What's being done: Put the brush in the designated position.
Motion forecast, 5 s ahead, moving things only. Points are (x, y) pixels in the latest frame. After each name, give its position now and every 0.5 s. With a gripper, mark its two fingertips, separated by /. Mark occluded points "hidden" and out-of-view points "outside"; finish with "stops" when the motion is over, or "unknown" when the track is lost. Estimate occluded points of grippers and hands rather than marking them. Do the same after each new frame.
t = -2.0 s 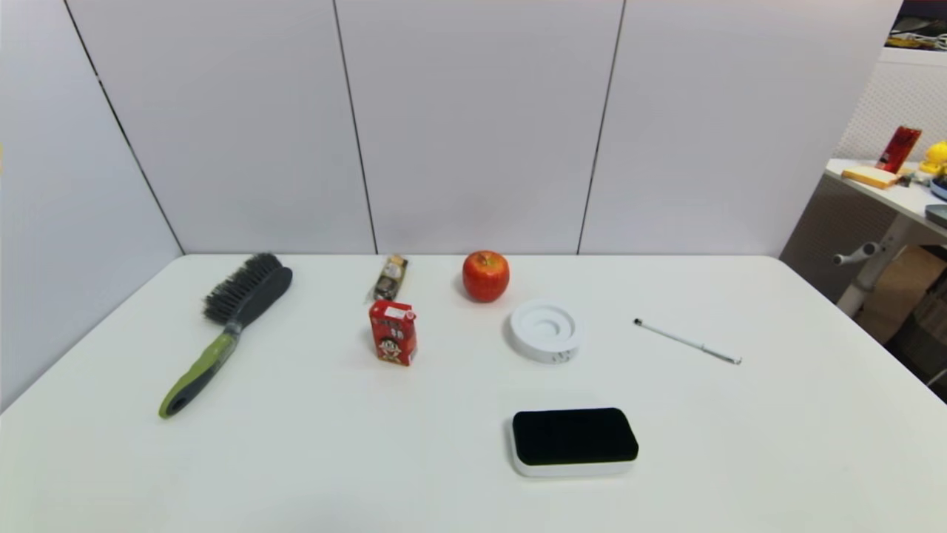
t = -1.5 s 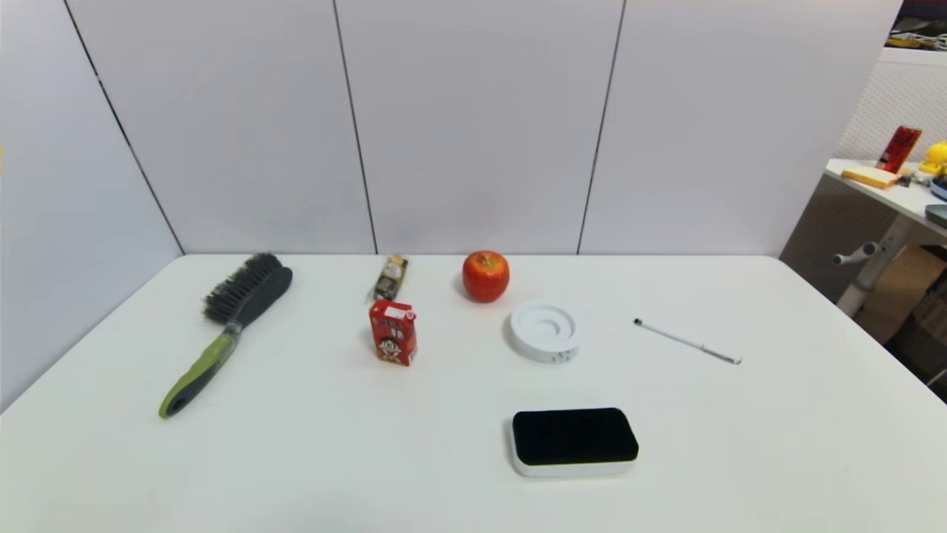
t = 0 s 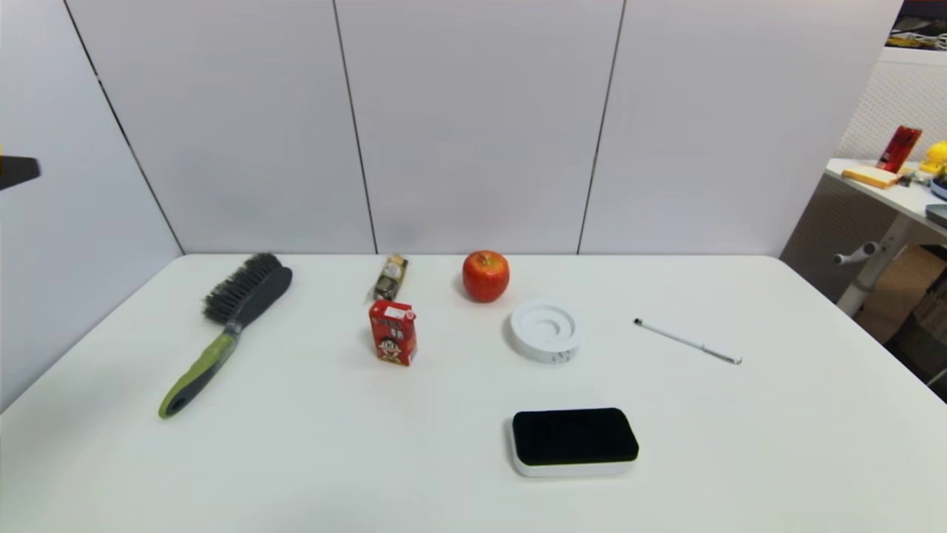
robot's left gripper: outside (124, 241)/(211, 246) (181, 301)/(244, 315) (186, 312)/(242, 331) (198, 323)/(255, 339) (208, 324)/(266, 338) (208, 330)/(269, 340) (204, 334)/(266, 340) (197, 329)/(262, 331) (193, 335)/(260, 334) (198, 340)/(263, 335)

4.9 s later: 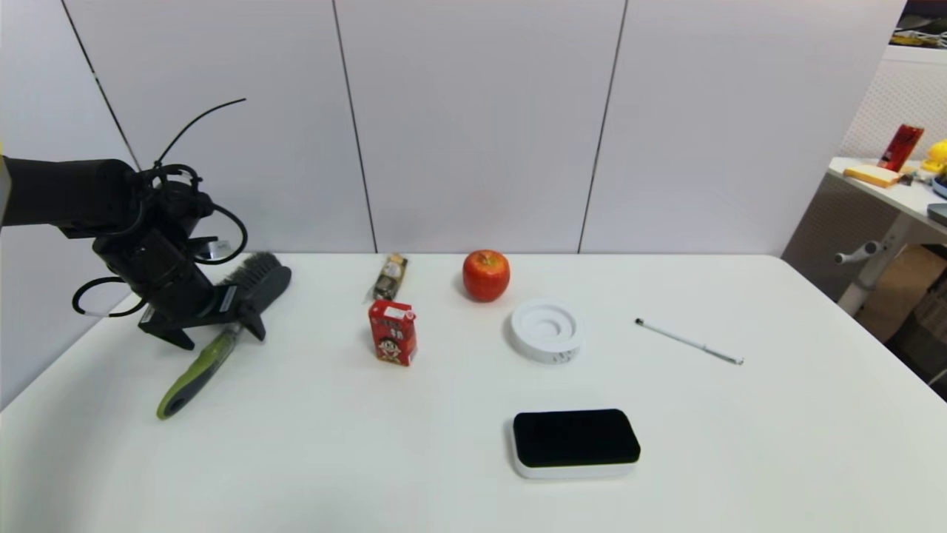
gray brush with green handle: (229, 326) (229, 326) (229, 326) (229, 326) (229, 326) (227, 324) (183, 279) (110, 193) (113, 153) (176, 249) (256, 409)
robot's left gripper: (198, 340)/(263, 335) (198, 338)/(262, 333) (202, 334)/(265, 330) (205, 329)/(266, 330) (216, 331)/(258, 332) (230, 331)/(238, 331) (209, 300)/(219, 300) (118, 188)/(131, 191) (104, 130)/(118, 136) (180, 232)/(195, 237) (259, 415)/(276, 417)

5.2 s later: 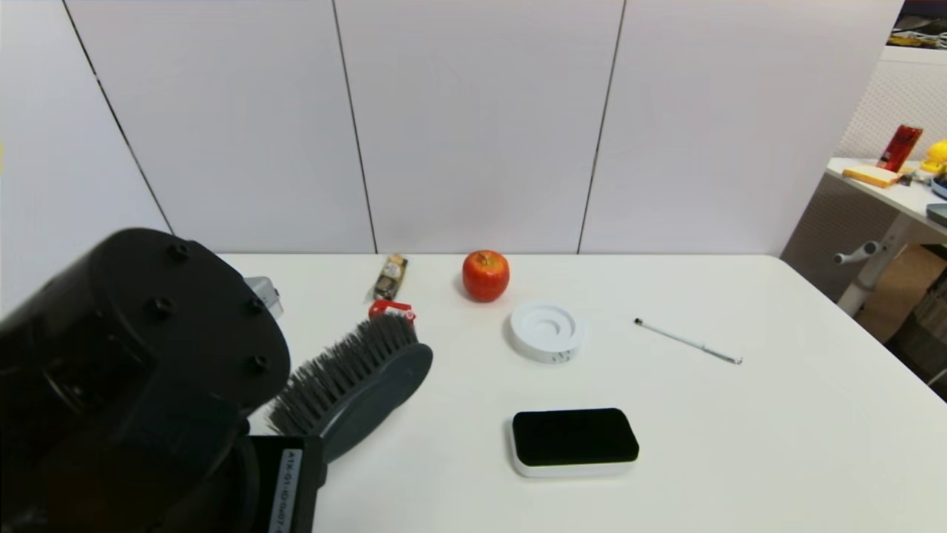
gray brush with green handle: (289, 472) (375, 474) (410, 451) (428, 430) (429, 422) stops
robot's left gripper: (295, 460)/(313, 462) (382, 486)/(398, 488) (417, 445)/(430, 449) (429, 440)/(441, 444) (436, 421)/(448, 425) (424, 417)/(448, 423) (419, 357)/(483, 375) (259, 114)/(346, 144) (51, 199)/(155, 235) outside/(101, 475) outside

